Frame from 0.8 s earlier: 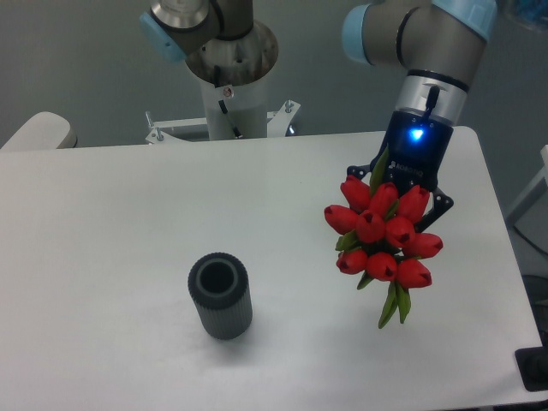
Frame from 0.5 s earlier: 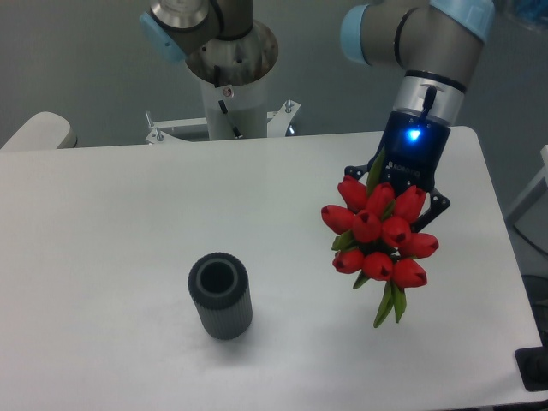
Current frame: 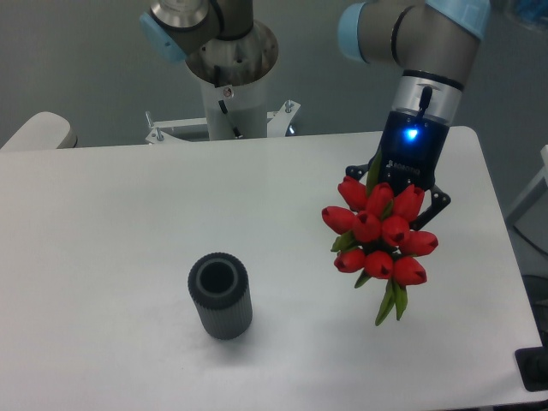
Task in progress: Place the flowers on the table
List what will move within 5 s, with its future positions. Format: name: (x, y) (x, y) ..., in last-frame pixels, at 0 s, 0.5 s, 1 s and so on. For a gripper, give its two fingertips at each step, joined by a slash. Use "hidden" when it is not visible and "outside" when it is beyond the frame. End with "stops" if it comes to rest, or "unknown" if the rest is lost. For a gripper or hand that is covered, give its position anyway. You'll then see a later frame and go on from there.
red tulip bouquet: (382, 233) (390, 233) (367, 233) (360, 239) (355, 246) (352, 255) (348, 260) stops
gripper: (384, 254)/(361, 245) (407, 240)/(385, 235) (392, 228)/(374, 222) (367, 237)/(352, 229) (373, 246)/(360, 238) (376, 254)/(348, 237) (395, 267)/(354, 245) (381, 296)/(330, 277) (394, 291)/(333, 271) (407, 273)/(350, 248) (410, 266)/(355, 239)

